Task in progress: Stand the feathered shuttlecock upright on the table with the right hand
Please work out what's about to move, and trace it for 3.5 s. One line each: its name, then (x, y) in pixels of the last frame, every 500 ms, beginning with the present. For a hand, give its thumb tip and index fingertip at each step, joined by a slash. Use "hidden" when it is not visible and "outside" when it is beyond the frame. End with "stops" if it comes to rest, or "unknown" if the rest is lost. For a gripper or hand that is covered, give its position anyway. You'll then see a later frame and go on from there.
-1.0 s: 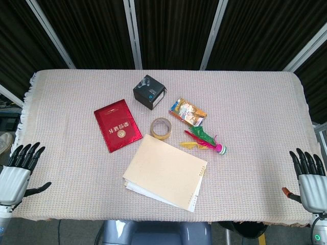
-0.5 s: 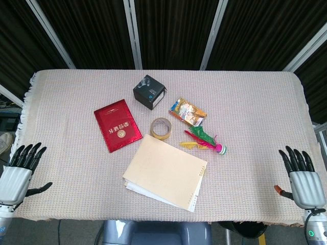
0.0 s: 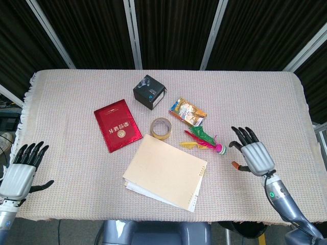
colorful feathered shuttlecock: (204, 141) (204, 141) (204, 141) (204, 141) (206, 139) (236, 137) (236, 146) (234, 148)
left robot hand: (54, 181)/(48, 146) (51, 177)/(44, 142) (47, 174)/(39, 139) (46, 173)/(38, 138) (47, 175)/(39, 140) (52, 179)/(45, 143) (53, 180)/(47, 144) (54, 182)/(49, 146)
right robot hand: (232, 163)/(229, 146) (212, 160)/(206, 140) (201, 155)/(195, 137) (199, 149)/(195, 139) (206, 146)/(200, 134) (241, 141)/(239, 128) (245, 154)/(244, 117) (284, 176)/(292, 138)

